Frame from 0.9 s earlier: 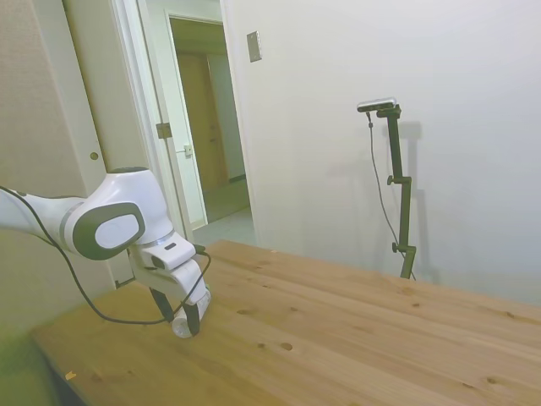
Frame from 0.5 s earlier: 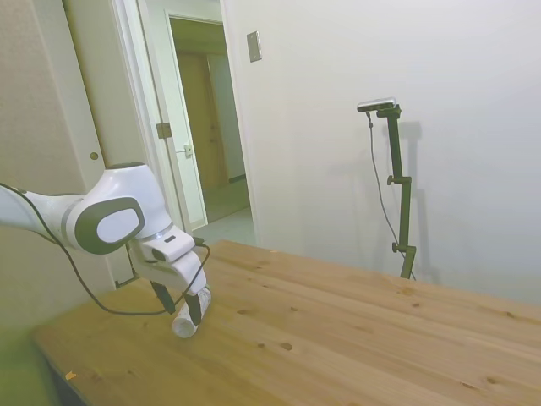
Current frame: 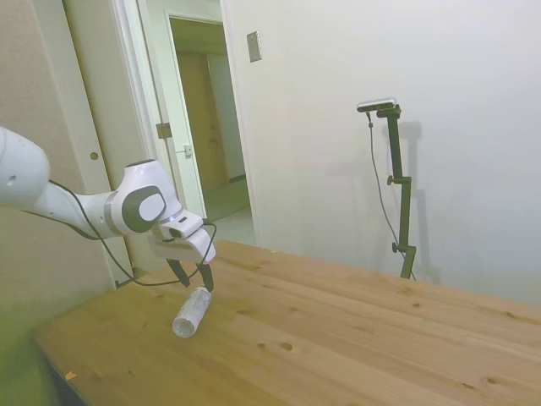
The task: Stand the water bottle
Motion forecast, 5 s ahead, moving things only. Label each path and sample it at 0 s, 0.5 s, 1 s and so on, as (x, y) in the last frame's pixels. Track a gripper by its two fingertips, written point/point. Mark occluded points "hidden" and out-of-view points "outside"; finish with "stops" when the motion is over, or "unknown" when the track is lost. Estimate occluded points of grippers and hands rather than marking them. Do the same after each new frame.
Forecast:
white water bottle with green cap: (193, 310) (193, 310) (193, 310) (193, 310) (193, 308) (194, 301) (196, 294) (208, 285) (228, 275) (248, 267) (258, 267)
gripper: (209, 289)/(188, 285) (219, 284)/(199, 280) (216, 291)/(196, 288) (217, 296)/(198, 292) (216, 296)/(203, 294) (215, 296)/(210, 295) (220, 278)/(216, 276) (213, 245)/(210, 242) (225, 242)/(222, 239) (248, 239)/(246, 235) (261, 240)/(260, 236)

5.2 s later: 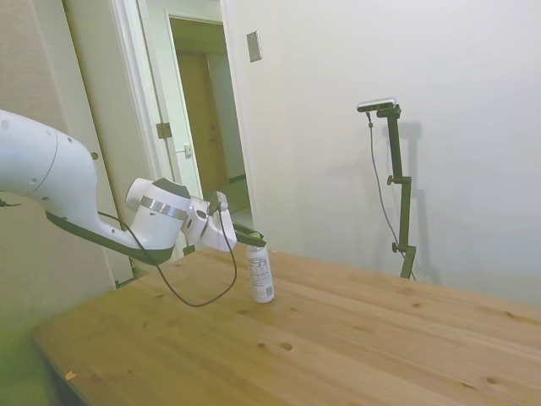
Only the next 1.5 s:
gripper: (263, 242)/(261, 238) (263, 245)/(261, 241) (261, 251)/(258, 241) (237, 261)/(229, 251)

